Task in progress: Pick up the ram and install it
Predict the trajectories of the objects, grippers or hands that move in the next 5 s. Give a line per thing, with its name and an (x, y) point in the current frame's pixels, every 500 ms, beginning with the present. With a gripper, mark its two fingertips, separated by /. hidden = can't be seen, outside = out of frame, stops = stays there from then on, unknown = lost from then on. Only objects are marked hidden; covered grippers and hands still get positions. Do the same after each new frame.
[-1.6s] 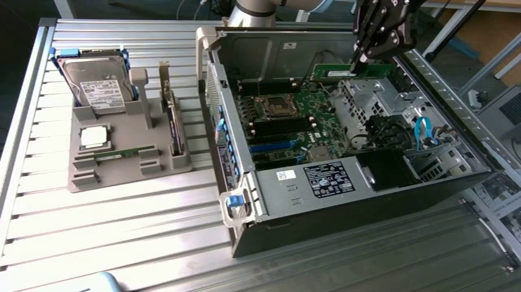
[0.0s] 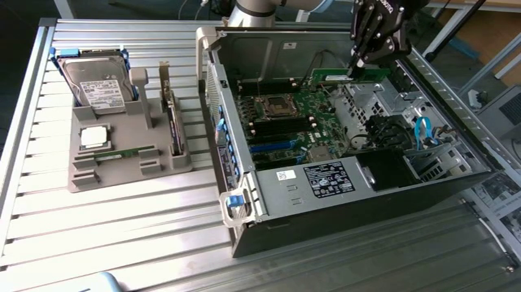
green RAM stick: (350, 75) (349, 76) (348, 77) (347, 78) (347, 80) (346, 81) (345, 82) (345, 83) stops
gripper: (351, 72)/(352, 73) (351, 73)/(352, 75) (350, 74)/(351, 76) (350, 75)/(351, 77) (349, 76)/(350, 78) (348, 77)/(349, 79) (348, 79)/(349, 80) (347, 80)/(348, 81) stops

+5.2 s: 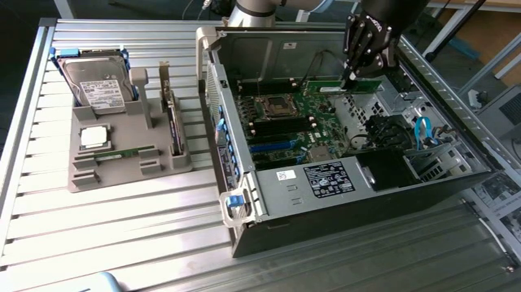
green RAM stick: (343, 87) (342, 88) (341, 89) (340, 90) (340, 92) (339, 92) (339, 93) (338, 95) stops
gripper: (345, 83)/(346, 85) (344, 85)/(345, 86) (344, 86)/(345, 88) (343, 87)/(344, 89) (342, 88)/(343, 90) (342, 89)/(343, 91) (341, 91)/(342, 92) (340, 92)/(341, 94) stops

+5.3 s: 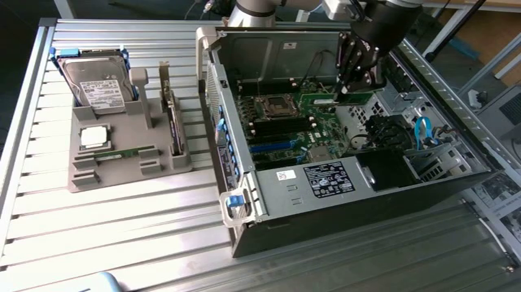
green RAM stick: (336, 99) (336, 100) (335, 101) (335, 102) (334, 103) (333, 104) (333, 105) stops
gripper: (338, 96)/(339, 98) (337, 97)/(338, 99) (337, 99)/(338, 100) (336, 100)/(337, 101) (336, 101)/(336, 102) (335, 102)/(336, 103) (335, 102)/(335, 104) (334, 103)/(335, 105) stops

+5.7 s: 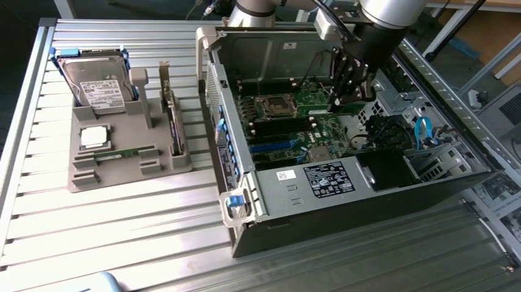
green RAM stick: (330, 109) (329, 110) (329, 111) (328, 112) (328, 113) (327, 114) (327, 115) (326, 116) stops

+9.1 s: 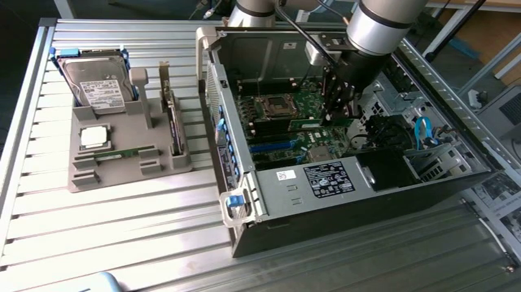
green RAM stick: (321, 124) (319, 124) (317, 124) (315, 123) (312, 121) (310, 120) (308, 120) (307, 120) stops
gripper: (324, 122)/(325, 123) (323, 122)/(324, 124) (320, 123)/(321, 125) (318, 122)/(319, 123) (316, 120)/(316, 121) (312, 119)/(313, 120) (311, 119)/(312, 120) (309, 118)/(310, 120) stops

